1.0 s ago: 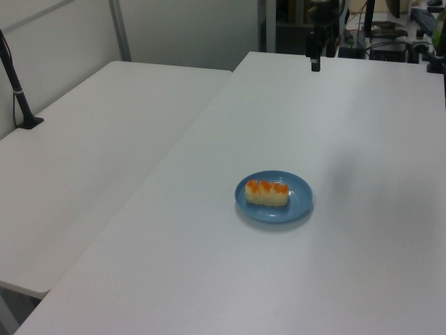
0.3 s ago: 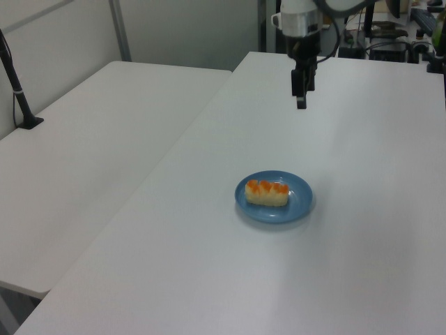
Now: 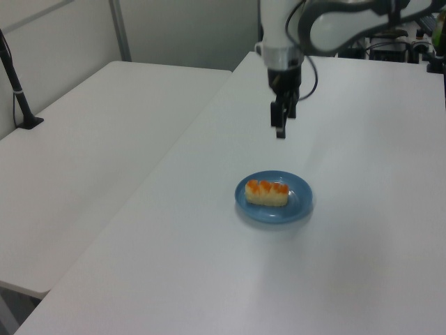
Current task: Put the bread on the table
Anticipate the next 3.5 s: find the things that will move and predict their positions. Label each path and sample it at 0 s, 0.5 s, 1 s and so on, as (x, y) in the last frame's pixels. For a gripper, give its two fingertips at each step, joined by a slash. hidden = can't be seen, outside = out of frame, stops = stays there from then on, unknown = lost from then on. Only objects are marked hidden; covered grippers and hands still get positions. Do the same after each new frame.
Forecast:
bread with orange topping: (267, 193) (267, 193) (269, 189) (294, 152) (331, 129) (346, 144) (346, 147) (346, 147)
gripper: (292, 119)/(282, 137) (275, 172)/(265, 193) (270, 185)/(266, 194) (281, 166)/(279, 170) (333, 124)/(333, 128) (346, 139)/(346, 144) (336, 119)/(334, 137) (328, 67)/(319, 81)

